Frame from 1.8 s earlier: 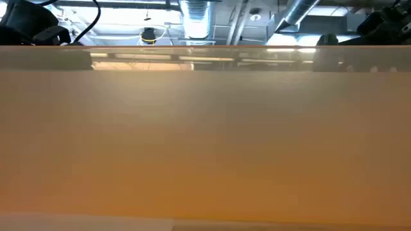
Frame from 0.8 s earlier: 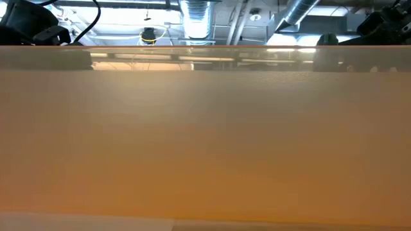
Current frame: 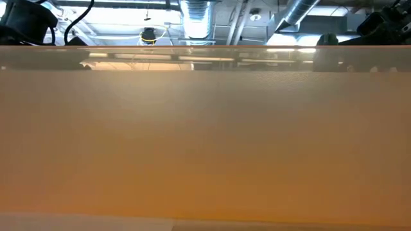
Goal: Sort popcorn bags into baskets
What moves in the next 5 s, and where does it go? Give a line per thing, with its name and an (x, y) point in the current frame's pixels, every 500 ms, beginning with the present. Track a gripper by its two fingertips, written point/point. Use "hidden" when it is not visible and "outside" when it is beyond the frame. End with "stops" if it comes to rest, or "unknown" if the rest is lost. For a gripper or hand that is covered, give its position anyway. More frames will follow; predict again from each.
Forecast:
left gripper: outside outside outside outside (127, 28)/(116, 26) outside outside outside outside outside (155, 44)/(162, 30)

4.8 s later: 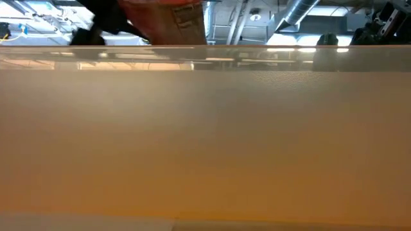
red popcorn bag: (168, 21) (196, 26) (223, 32) (246, 53) (254, 96) (283, 168) stops
left gripper: (152, 42)/(157, 31) (161, 46)/(169, 28) (171, 49)/(180, 26) (187, 59)/(191, 32) (200, 66)/(213, 46) (204, 76)/(231, 54) (171, 61)/(194, 44) (157, 74)/(181, 64) (156, 102)/(183, 96) (152, 124)/(183, 120) (145, 141)/(164, 138)

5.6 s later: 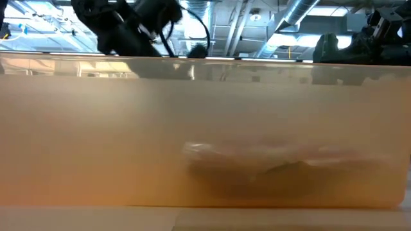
red popcorn bag: hidden (184, 19) (146, 30) (92, 55) (79, 106) (85, 150) (87, 167) stops
left gripper: (166, 112)/(172, 110) (163, 50)/(167, 47) (119, 35)/(124, 23) (64, 59)/(74, 37) (77, 99)/(93, 79) (96, 79)/(124, 60) (117, 80)/(150, 66) (141, 96)/(173, 90) (133, 123)/(165, 120) (127, 141)/(157, 139) (132, 148)/(150, 146)

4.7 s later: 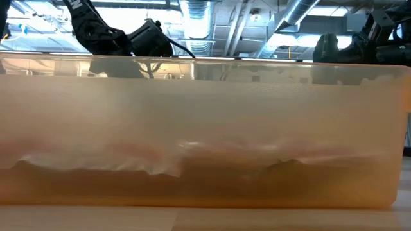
red popcorn bag: (275, 168) (275, 168) (275, 168) (275, 168) (275, 168) (275, 168) (270, 167) (265, 167) stops
red popcorn bag: hidden hidden hidden (157, 23) (130, 36) (96, 51) (105, 74) (114, 96) (93, 133) (90, 136) (90, 136)
left gripper: (125, 148)/(154, 146) (136, 148)/(148, 146) (159, 101)/(165, 99) (138, 32)/(143, 26) (106, 34)/(115, 22) (74, 55)/(89, 37) (87, 71)/(103, 54) (100, 87)/(117, 71) (64, 91)/(105, 71) (153, 73)/(177, 60) (183, 99)/(209, 90)

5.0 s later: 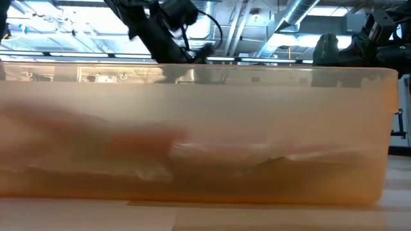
left gripper: (183, 99)/(209, 90) (197, 116)/(224, 109) (211, 132)/(239, 127) (225, 148)/(254, 146) (227, 135)/(256, 132) (233, 119)/(262, 114) (232, 118)/(261, 113) (230, 120)/(259, 116) (216, 129)/(245, 126) (201, 142)/(230, 139) (194, 148)/(219, 146)
right gripper: outside outside outside outside outside outside outside outside (360, 138)/(379, 140) (327, 141)/(346, 143) (305, 144)/(325, 146)

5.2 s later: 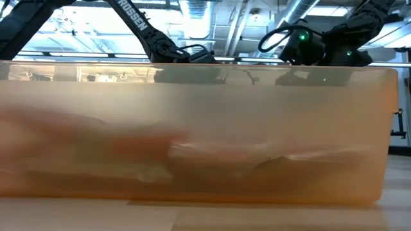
red popcorn bag: hidden hidden (209, 76) (211, 58) (227, 62) (251, 89) (264, 111) (270, 130) (275, 145) stops
left gripper: (193, 149)/(215, 148) (199, 148)/(209, 147) (196, 105)/(205, 102) (192, 52)/(203, 49) (197, 47)/(211, 45) (207, 68)/(225, 63) (211, 77)/(231, 69) (211, 80)/(233, 66) (212, 87)/(236, 71) (215, 110)/(244, 105) (215, 128)/(244, 125)
right gripper: (302, 144)/(321, 146) (301, 144)/(320, 146) (301, 133)/(321, 135) (306, 110)/(325, 112) (309, 99)/(328, 100) (311, 97)/(330, 99) (311, 102)/(331, 104) (311, 111)/(331, 113) (311, 123)/(331, 125) (311, 141)/(330, 143) (308, 144)/(328, 146)

